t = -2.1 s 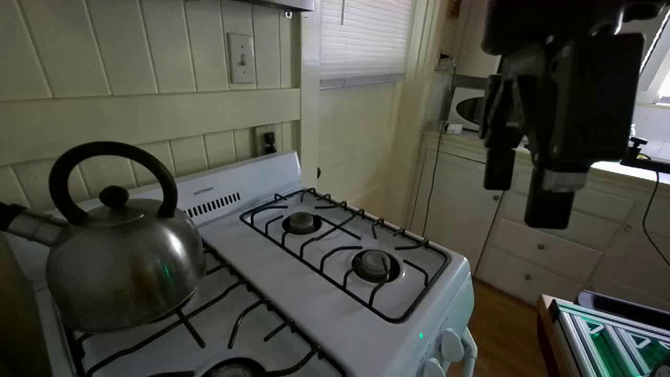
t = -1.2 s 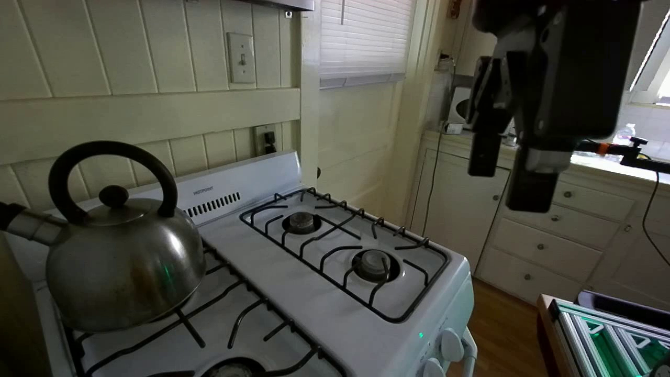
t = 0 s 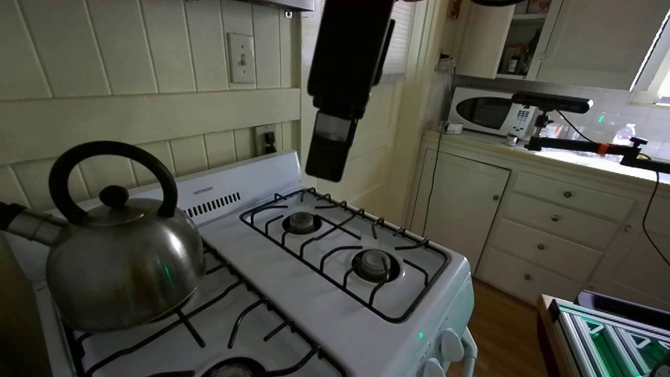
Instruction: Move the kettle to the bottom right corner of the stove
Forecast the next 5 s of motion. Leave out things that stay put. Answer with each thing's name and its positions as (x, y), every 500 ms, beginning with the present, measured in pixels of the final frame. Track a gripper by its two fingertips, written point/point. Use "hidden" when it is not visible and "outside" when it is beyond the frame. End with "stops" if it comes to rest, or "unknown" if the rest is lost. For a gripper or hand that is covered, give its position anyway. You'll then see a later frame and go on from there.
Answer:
gripper: (338, 145)/(323, 176) (305, 136)/(273, 162) (209, 119)/(132, 144) (167, 129)/(78, 164) (169, 127)/(79, 159) (125, 149)/(13, 179) (120, 157)/(28, 182) (145, 138)/(71, 154) (146, 141)/(80, 159) (145, 145)/(86, 164) (135, 157)/(101, 169)

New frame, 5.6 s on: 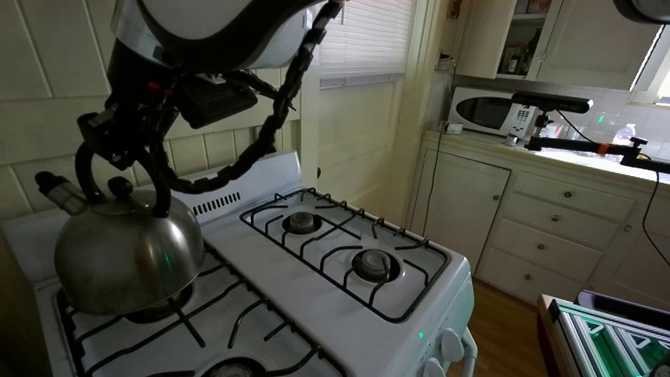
steel kettle with black handle: (125, 237) (132, 238) (138, 244) (137, 254) (156, 265) (174, 277) (188, 293) (188, 306) (190, 307) stops
gripper: (123, 165)/(118, 168) (123, 166)/(118, 168) (116, 162)/(111, 164) (123, 168)/(119, 169) (135, 169)/(132, 170) (148, 190)/(145, 192) (161, 210)/(159, 212) (173, 224)/(172, 227) (176, 229)/(175, 232) (185, 217)/(179, 232) (191, 194)/(178, 219)

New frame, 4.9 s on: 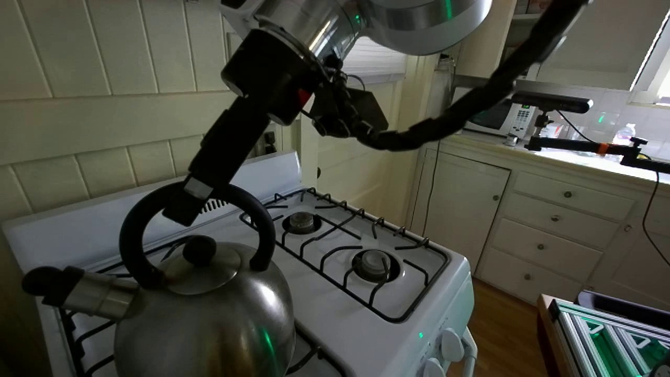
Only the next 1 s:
gripper: (190, 198)/(178, 223) (198, 169)/(187, 187) (216, 122)/(201, 125)

